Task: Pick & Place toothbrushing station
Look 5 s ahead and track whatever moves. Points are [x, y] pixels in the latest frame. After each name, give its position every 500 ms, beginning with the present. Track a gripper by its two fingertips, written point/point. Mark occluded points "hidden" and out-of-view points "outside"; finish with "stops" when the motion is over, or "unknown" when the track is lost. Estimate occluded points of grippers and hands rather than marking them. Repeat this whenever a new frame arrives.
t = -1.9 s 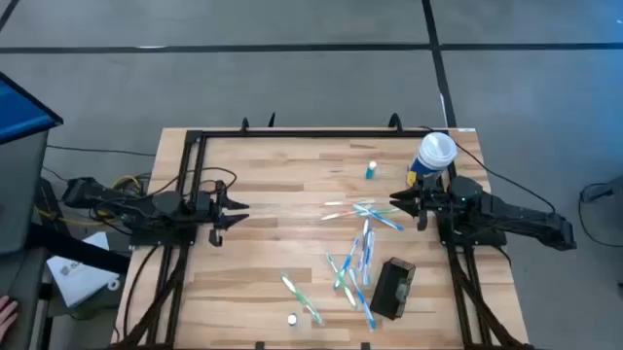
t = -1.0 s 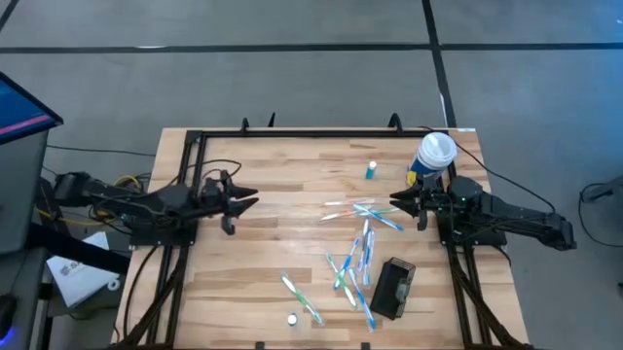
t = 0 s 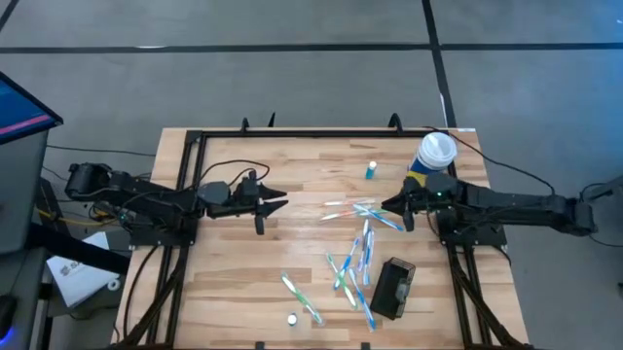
blue and white toothbrush: [378, 217] [378, 217] [378, 217] [378, 217] [379, 217] [378, 214] [371, 212] [374, 208] [382, 209] [394, 220] [402, 229]
robot's right gripper: [380, 206]/[381, 203] [371, 209]/[372, 206] [364, 213]/[366, 205] [364, 213]/[366, 206] [366, 210]/[367, 207] [366, 208]/[366, 208] [361, 206]/[361, 206] [366, 200]/[366, 200] [381, 204]/[381, 204] [395, 214]/[395, 214] [405, 227]/[405, 227]

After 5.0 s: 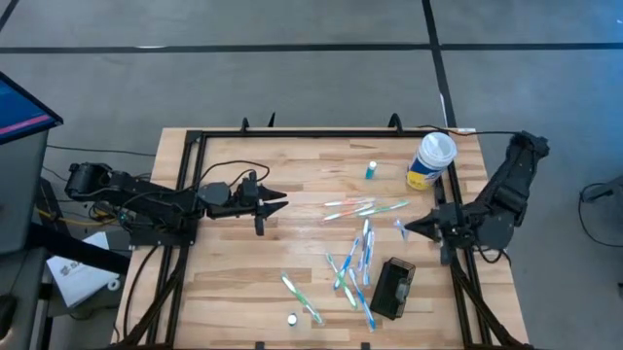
blue and white toothbrush: [402, 229] [412, 244] [416, 261] [416, 262] [414, 264] [412, 265] stops
robot's right gripper: [405, 227]/[405, 227] [417, 241]/[417, 241] [423, 257]/[423, 257] [423, 257]/[423, 257] [422, 261]/[422, 261] [418, 260]/[418, 260] stops

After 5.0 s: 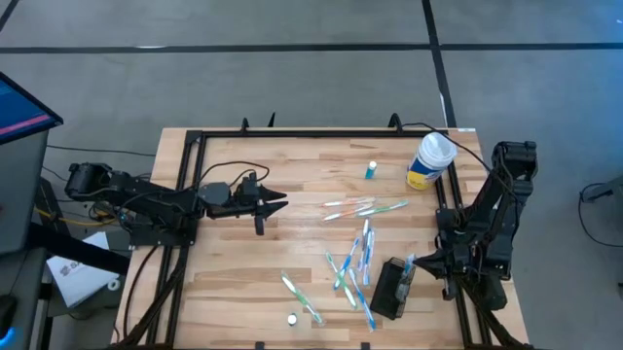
robot's left gripper: [287, 196]/[289, 202] [287, 196]/[289, 202] [287, 196]/[289, 202] [287, 196]/[289, 202] [287, 196]/[289, 202] [287, 196]/[289, 202] [304, 194]/[306, 200] [325, 204]/[327, 211] [329, 209]/[331, 215] [324, 214]/[326, 220] [324, 215]/[326, 221]
robot's right gripper: [413, 260]/[413, 260] [416, 264]/[416, 264] [415, 267]/[415, 267] [415, 271]/[414, 264] [419, 273]/[418, 267] [420, 270]/[419, 266] [421, 267]/[420, 263] [421, 268]/[420, 264] [420, 262]/[419, 258] stops

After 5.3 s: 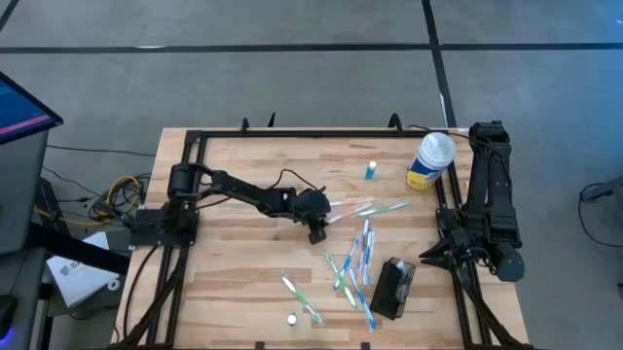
orange and white toothbrush: [349, 213] [350, 215] [352, 209] [357, 198] [371, 195] [378, 196] [380, 199] [383, 201] stops
robot's left gripper: [325, 216]/[327, 224] [326, 220]/[326, 221] [327, 217]/[327, 217] [332, 208]/[332, 208] [345, 208]/[345, 208] [349, 212]/[349, 212] [350, 215]/[350, 215] [352, 215]/[352, 215] [353, 216]/[353, 216] stops
robot's right gripper: [421, 260]/[419, 256] [421, 260]/[419, 256] [420, 259]/[419, 255] [420, 258]/[419, 254] [420, 242]/[420, 238] [412, 227]/[412, 223] [412, 218]/[414, 211] [414, 213]/[417, 201] [407, 211]/[409, 198] [402, 211]/[403, 198] [392, 209]/[393, 197]

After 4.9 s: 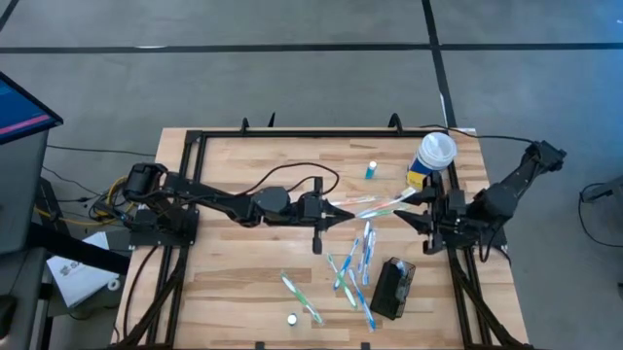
orange and white toothbrush: [385, 204] [387, 207] [388, 208] [391, 212] [402, 226] [413, 240] [421, 244] [422, 251] [420, 256] [417, 260] [416, 263]
robot's right gripper: [394, 210]/[394, 199] [392, 206]/[393, 198] [392, 205]/[392, 205] [392, 207]/[392, 207] [406, 220]/[406, 219] [414, 236]/[413, 236] [421, 239]/[421, 239] [422, 247]/[422, 247] [419, 250]/[419, 250] [417, 255]/[417, 255] [416, 257]/[416, 257]

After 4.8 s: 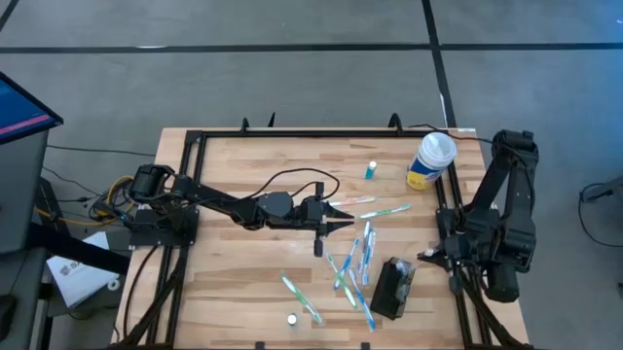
robot's left gripper: [354, 219]/[354, 223] [354, 218]/[354, 222] [354, 219]/[354, 222] [354, 219]/[354, 223] [354, 218]/[354, 222] [354, 218]/[354, 222] [354, 219]/[354, 223] [354, 219]/[354, 222] [349, 203]/[350, 206] [337, 192]/[338, 195] [339, 188]/[341, 193]
robot's right gripper: [417, 256]/[417, 256] [416, 258]/[416, 258] [413, 259]/[413, 259] [410, 263]/[410, 262] [408, 265]/[409, 263] [408, 268]/[409, 262] [411, 275]/[411, 262] [415, 268]/[415, 255] [415, 255]/[415, 245] [414, 243]/[413, 235] [412, 242]/[412, 234]

